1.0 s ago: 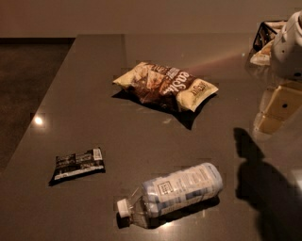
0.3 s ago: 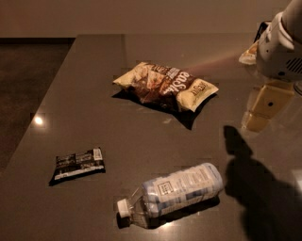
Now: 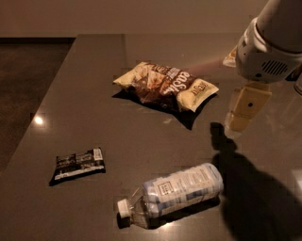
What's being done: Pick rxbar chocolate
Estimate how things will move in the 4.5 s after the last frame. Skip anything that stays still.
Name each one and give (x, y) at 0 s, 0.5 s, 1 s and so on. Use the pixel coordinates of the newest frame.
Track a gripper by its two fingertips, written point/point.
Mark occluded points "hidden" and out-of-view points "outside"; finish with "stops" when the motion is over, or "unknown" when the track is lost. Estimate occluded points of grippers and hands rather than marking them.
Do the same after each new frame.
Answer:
black rxbar chocolate bar: (79, 164) (79, 164) (79, 164) (79, 164) (79, 164) (79, 164) (79, 164) (79, 163) (84, 148) (93, 131)
robot gripper: (232, 136)/(225, 63) (200, 146)/(192, 74) (170, 163)/(164, 89) (144, 181)/(140, 108) (121, 195)/(118, 125) (105, 195)/(103, 130) (96, 189)/(93, 134) (94, 175)/(94, 152) (99, 156)/(98, 141) (109, 139)/(109, 124)

